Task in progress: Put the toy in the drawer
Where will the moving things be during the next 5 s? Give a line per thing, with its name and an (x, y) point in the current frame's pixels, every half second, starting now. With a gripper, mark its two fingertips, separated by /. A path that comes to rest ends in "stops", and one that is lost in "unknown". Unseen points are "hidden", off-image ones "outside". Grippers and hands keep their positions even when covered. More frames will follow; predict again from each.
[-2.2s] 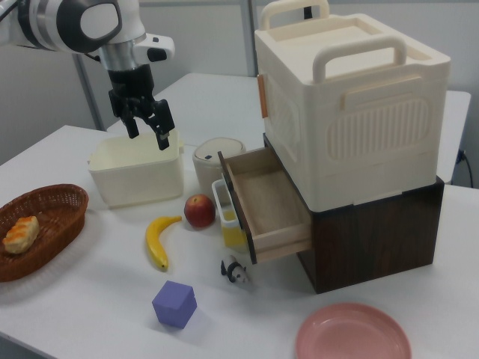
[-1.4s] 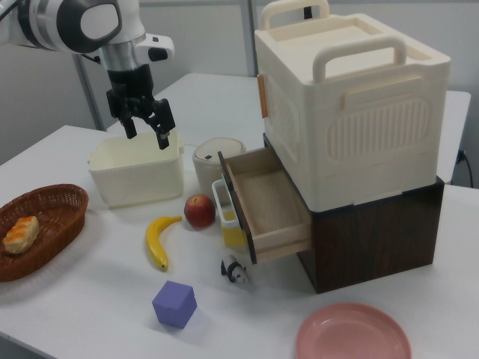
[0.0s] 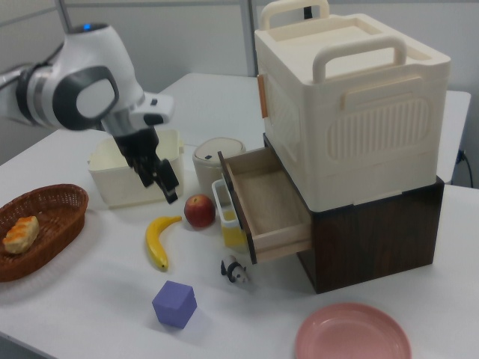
gripper: (173, 201)/(151, 187) (182, 221)/(159, 211) (204, 234)/(176, 230) (216, 241)/(185, 239) (217, 242)/(186, 241) (218, 240)/(186, 240) (211, 232)/(180, 233) (205, 238)/(173, 240) (209, 250)/(176, 253) (225, 257)/(192, 259) (229, 258)/(195, 260)

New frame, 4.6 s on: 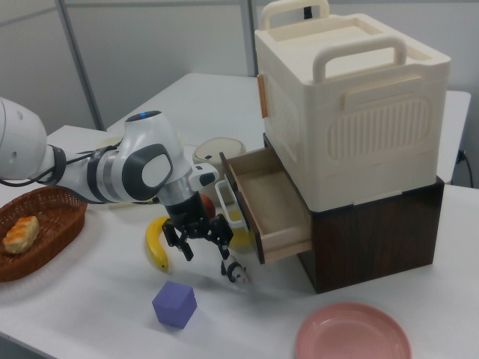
panda toy: (234, 270) (234, 270) (234, 270) (234, 270) (234, 270) (234, 270) (234, 270) (231, 274) (227, 278) stops
gripper: (226, 257)/(193, 259) (230, 258)/(196, 260) (233, 259)/(199, 261) (235, 260)/(201, 262) (236, 260)/(203, 263) (240, 260)/(206, 263) (244, 262)/(209, 268) (245, 264)/(214, 271) (240, 268)/(223, 271) (244, 266)/(218, 271) (249, 269)/(213, 275)

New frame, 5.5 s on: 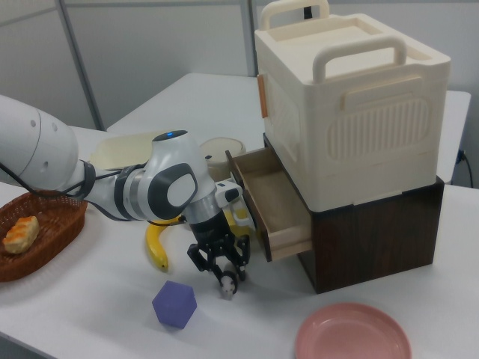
panda toy: (229, 279) (217, 260) (206, 241) (201, 211) (201, 173) (206, 149) (227, 163) (248, 177) (262, 191) (269, 203) (275, 214)
gripper: (245, 278)/(223, 282) (242, 277)/(226, 280) (219, 257)/(205, 259) (201, 199)/(188, 200) (199, 161)/(186, 161) (219, 145)/(206, 144) (256, 157)/(241, 156) (271, 175)/(255, 174) (272, 185)/(255, 184) (279, 182)/(245, 180) (241, 167)/(205, 163)

